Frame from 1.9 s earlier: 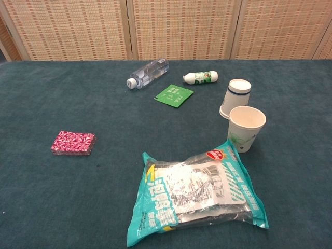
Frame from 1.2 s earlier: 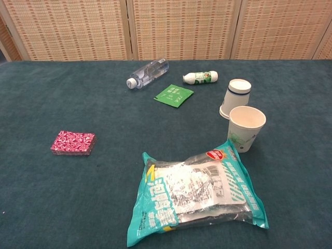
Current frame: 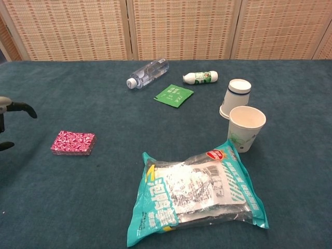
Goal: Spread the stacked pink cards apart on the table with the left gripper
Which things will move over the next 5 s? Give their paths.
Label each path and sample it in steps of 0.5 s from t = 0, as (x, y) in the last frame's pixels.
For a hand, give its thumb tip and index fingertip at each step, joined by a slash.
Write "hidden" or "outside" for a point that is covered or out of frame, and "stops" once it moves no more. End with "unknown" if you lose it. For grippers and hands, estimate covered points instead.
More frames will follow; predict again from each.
pink patterned card stack: (74, 142) (74, 142) (74, 142) (74, 142) (74, 142) (74, 142) (73, 142) (68, 139) (51, 134) (18, 130) (15, 137)
left robot hand: (13, 144)/(36, 117) (43, 152)/(56, 125) (60, 157)/(71, 124) (70, 157)/(79, 128) (71, 154)/(77, 132) (70, 154)/(77, 132) (69, 154)/(75, 133) (62, 151)/(70, 130) (45, 146)/(54, 124) (11, 141)/(21, 121) (7, 146)/(19, 122)

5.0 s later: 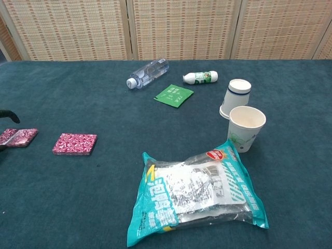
pink patterned card stack: (75, 144) (75, 144) (75, 144) (75, 144) (76, 144) (75, 144) (60, 140) (29, 142) (6, 151) (1, 159) (2, 161)
left robot hand: (7, 147)/(19, 122) (16, 147)/(29, 116) (48, 154)/(60, 125) (67, 156)/(77, 131) (70, 156)/(78, 135) (69, 155)/(76, 134) (52, 152)/(61, 130) (20, 155)/(32, 132) (1, 164)/(8, 141) (0, 171)/(3, 147) (0, 170)/(5, 139)

